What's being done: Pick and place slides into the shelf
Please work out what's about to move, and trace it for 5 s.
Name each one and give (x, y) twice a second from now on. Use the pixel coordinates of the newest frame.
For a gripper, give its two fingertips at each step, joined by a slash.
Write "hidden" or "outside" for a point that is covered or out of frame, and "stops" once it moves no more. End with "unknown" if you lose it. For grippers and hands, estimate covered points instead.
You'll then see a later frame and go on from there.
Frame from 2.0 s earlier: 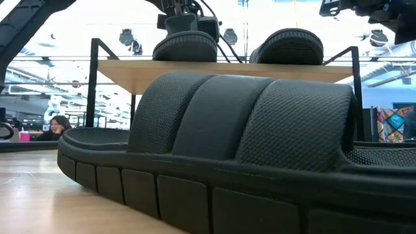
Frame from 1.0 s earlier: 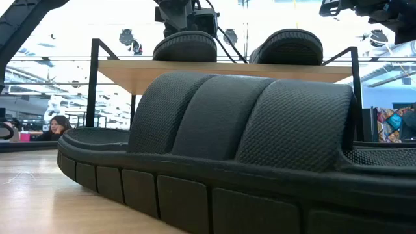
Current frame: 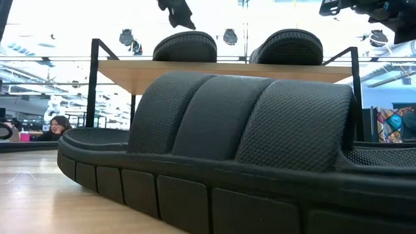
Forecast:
robot's left gripper: (191, 25)/(187, 13) outside outside (113, 3)/(113, 3) (94, 25)/(94, 25) (103, 44)/(103, 44) (111, 54)/(111, 54) (89, 24)/(89, 24) outside outside outside

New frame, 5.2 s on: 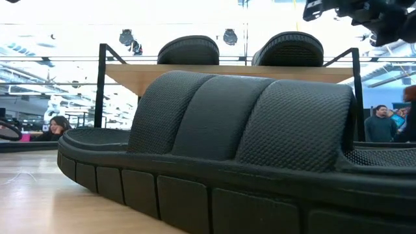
robot's left gripper: outside outside (109, 7)/(109, 7) (109, 8)/(109, 8) (109, 7)/(109, 7) (109, 7)/(109, 7) (109, 1)/(109, 1) stops

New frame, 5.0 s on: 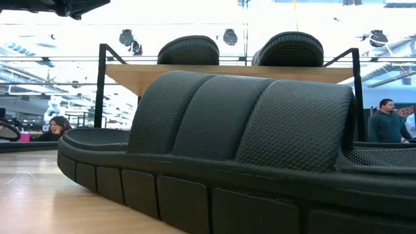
robot's left gripper: (110, 0)/outside (110, 3)/(109, 3) outside (106, 4)/(106, 4) (106, 5)/(106, 5) (106, 6)/(106, 6) (106, 7)/(106, 7) (106, 9)/(106, 9) (105, 16)/(105, 16) stops

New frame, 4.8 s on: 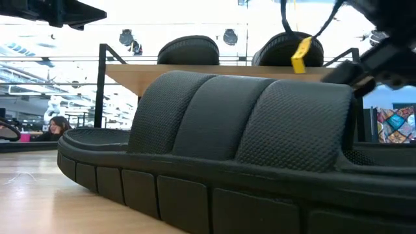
black slide sandal: (248, 157) (248, 157) (245, 158) (238, 159) (234, 161) stops
black slide sandal: hidden hidden (386, 128) (372, 103) (367, 109) (366, 122) (367, 131) (367, 135) stops
robot's right gripper: outside outside outside outside (374, 74)/(373, 75) (395, 96)/(369, 116) (364, 29)/(325, 70) outside outside outside outside

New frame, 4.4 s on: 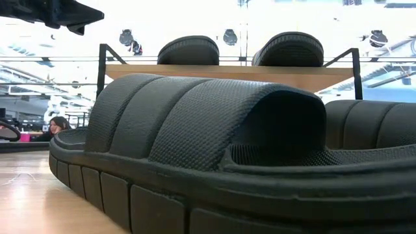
black slide sandal: (367, 135) (367, 135) (367, 135) (367, 135) (366, 138) (361, 140) (356, 140) (352, 133) (349, 120) (342, 115) (336, 121)
robot's right gripper: outside outside outside outside outside/(392, 113) (386, 130)/(370, 103) (346, 132)/(340, 110) (331, 125)/(331, 124) (324, 91)/(324, 91) (312, 89)/(312, 89) (307, 94)/(307, 94)

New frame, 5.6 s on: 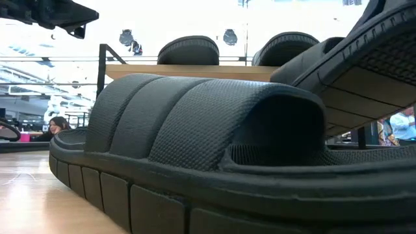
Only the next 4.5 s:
black slide sandal: (354, 77) (344, 94) (334, 111) (326, 127) (321, 138) (320, 142) stops
robot's right gripper: (334, 56)/(334, 56) (319, 72)/(319, 71) (323, 96)/(323, 96) (316, 101)/(316, 101) (323, 117)/(322, 113) (320, 126)/(321, 110) (315, 119)/(315, 97) (329, 74)/(327, 61) (377, 83)/(375, 83) (367, 142)/(367, 142)

